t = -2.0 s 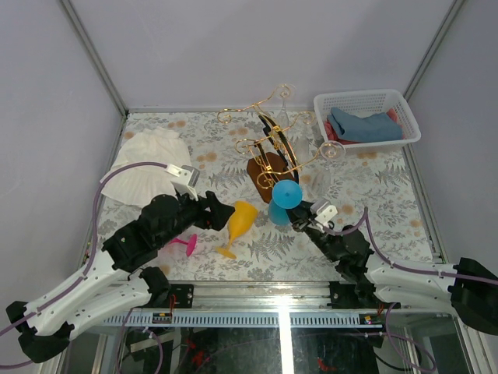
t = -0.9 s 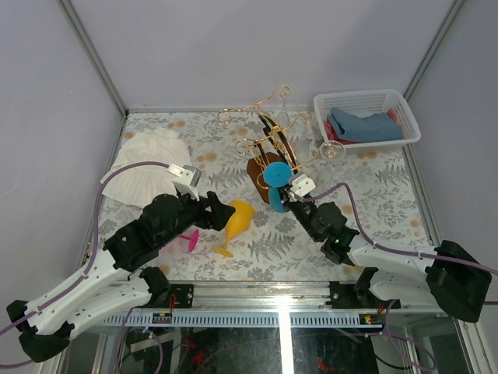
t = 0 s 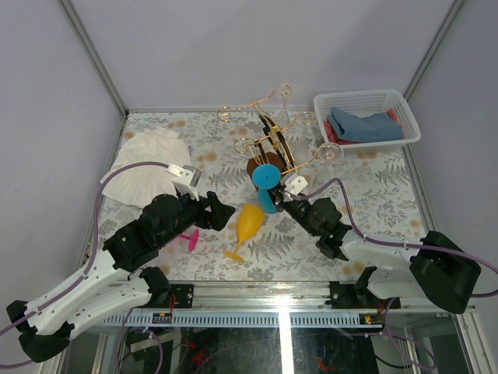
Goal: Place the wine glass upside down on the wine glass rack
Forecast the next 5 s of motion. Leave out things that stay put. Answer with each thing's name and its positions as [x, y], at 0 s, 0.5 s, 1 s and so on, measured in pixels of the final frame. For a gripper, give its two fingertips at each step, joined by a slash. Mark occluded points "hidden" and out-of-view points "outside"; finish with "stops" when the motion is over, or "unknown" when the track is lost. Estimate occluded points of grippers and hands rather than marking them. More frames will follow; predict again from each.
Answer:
blue wine glass: [268, 187] [264, 191] [262, 194] [258, 195] [255, 191] [254, 192] [253, 191] [253, 191] [252, 193] [262, 194] [265, 196]
robot's right gripper: [263, 180]/[265, 178] [256, 184]/[259, 180] [254, 186]/[257, 182] [252, 188]/[256, 183] [250, 185]/[252, 181] [248, 186]/[253, 180] [250, 184]/[252, 182] [249, 184]/[250, 183] [249, 187]/[250, 186] [259, 186]/[260, 185] [263, 190]/[274, 179]

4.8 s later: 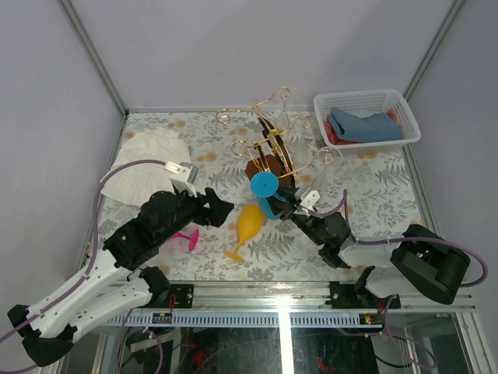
blue wine glass: [268, 195] [260, 198] [261, 199] [274, 198] [287, 197] [295, 196] stops
yellow wine glass: [247, 228] [247, 228] [247, 228] [247, 228] [247, 228] [247, 228] [247, 228] [247, 228] [247, 228] [244, 221] [239, 212]
robot's left gripper: [212, 198]/[233, 204] [212, 199]/[233, 205] [213, 199]/[234, 205] [213, 199]/[234, 205] [212, 198]/[233, 204] [211, 198]/[233, 204] [216, 207]/[239, 211] [229, 241]/[247, 245] [241, 245]/[244, 246] [240, 239]/[241, 239] [237, 231]/[238, 231]
robot's right gripper: [262, 189]/[269, 182] [269, 198]/[282, 186] [277, 195]/[286, 188] [287, 183]/[291, 181] [300, 176]/[304, 174] [307, 178]/[312, 175] [327, 185]/[340, 183] [343, 188]/[357, 186] [343, 193]/[357, 189] [324, 193]/[341, 179] [287, 191]/[299, 174]

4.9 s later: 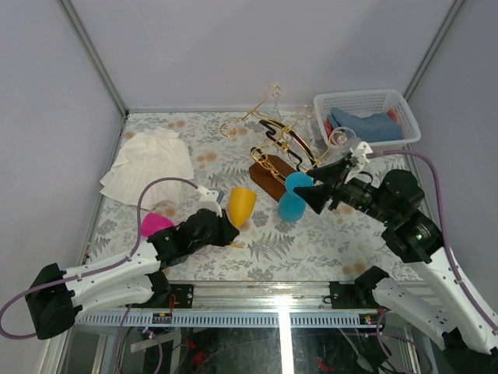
yellow wine glass: [240, 213] [236, 207] [234, 202] [236, 205] [238, 207] [241, 210] [244, 209] [244, 210] [241, 210] [235, 207] [227, 206]
robot's left gripper: [237, 231]/[238, 231] [236, 227]/[236, 227] [234, 222]/[234, 222] [232, 223]/[232, 223] [236, 229]/[237, 229] [238, 230]/[239, 230] [232, 225]/[243, 229] [219, 215]/[230, 222] [221, 218]/[226, 225] [227, 222]/[228, 222] [224, 212]/[224, 212]
robot's right gripper: [293, 188]/[306, 172] [233, 248]/[237, 226] [236, 267]/[239, 249] [240, 250]/[247, 234] [234, 252]/[238, 240] [232, 245]/[232, 244] [233, 243]/[233, 243] [234, 243]/[235, 243] [233, 227]/[234, 227] [238, 225]/[242, 220] [252, 231]/[263, 214]

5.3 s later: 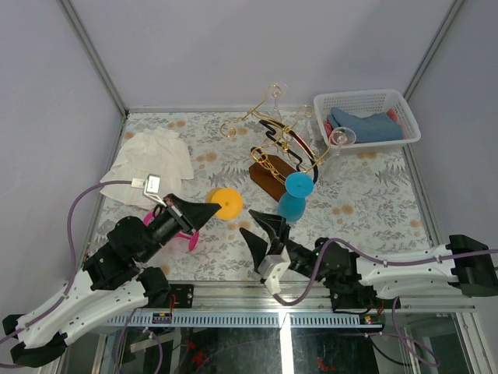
yellow wine glass: [225, 203] [225, 204] [225, 207] [228, 214] [230, 224] [230, 230] [234, 228] [236, 228] [239, 230] [238, 230] [235, 225]
robot's left gripper: [221, 206]/[221, 206] [222, 204]/[222, 204] [222, 204]/[223, 204] [213, 204]/[223, 208] [228, 206]/[237, 217] [242, 214]/[245, 219] [247, 214]/[248, 216] [250, 210]/[251, 212] [251, 209]/[252, 210] [250, 209]/[252, 210] [243, 204]/[244, 204]
robot's right gripper: [240, 228]/[249, 211] [226, 217]/[229, 209] [230, 210]/[230, 210] [241, 206]/[241, 206] [242, 211]/[242, 211] [245, 211]/[245, 211] [250, 209]/[250, 209] [253, 207]/[255, 202] [260, 218]/[275, 191] [260, 220]/[281, 190] [261, 186]/[287, 161]

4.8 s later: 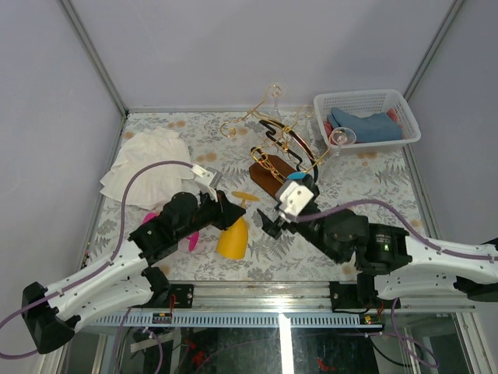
yellow wine glass: [235, 230] [234, 215] [233, 195] [236, 166] [240, 158] [242, 154] [239, 148] [233, 146] [229, 148] [224, 152] [229, 153]
robot's left gripper: [244, 209]/[245, 210] [236, 193]/[238, 194] [233, 178]/[234, 179] [235, 150]/[237, 151] [240, 144]/[241, 145] [241, 138]/[242, 138] [236, 131]/[237, 132] [230, 127]/[231, 128] [223, 128]/[225, 129] [222, 134]/[223, 135] [227, 137]/[229, 138]
robot's right gripper: [259, 207]/[282, 179] [269, 177]/[296, 153] [284, 178]/[311, 155] [287, 186]/[314, 162] [290, 187]/[317, 164] [289, 187]/[317, 164] [288, 189]/[315, 165] [287, 191]/[313, 167] stops

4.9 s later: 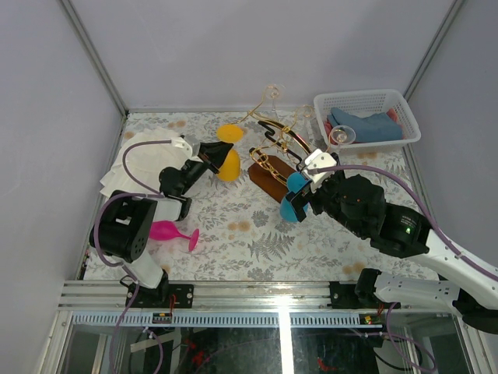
pink wine glass: [167, 230] [167, 230] [167, 230] [167, 230] [167, 230] [167, 230] [167, 230] [170, 224] [177, 216] [196, 204] [218, 192]
robot's left gripper: [227, 138]/[228, 138] [219, 135]/[231, 142] [188, 148]/[205, 145] [169, 182]/[182, 164] [161, 210]/[174, 186] [154, 242]/[166, 215] [168, 242]/[177, 222] [185, 234]/[189, 227] [189, 229]/[189, 228] [207, 219]/[207, 218] [230, 212]/[231, 211]
robot's right gripper: [286, 194]/[311, 170] [286, 195]/[311, 171] [290, 200]/[315, 176] [290, 208]/[314, 184] [290, 214]/[314, 191] [289, 215]/[314, 193] [289, 216]/[313, 195] [289, 216]/[313, 196] [294, 215]/[319, 195] [303, 214]/[326, 188] [260, 239]/[263, 207]

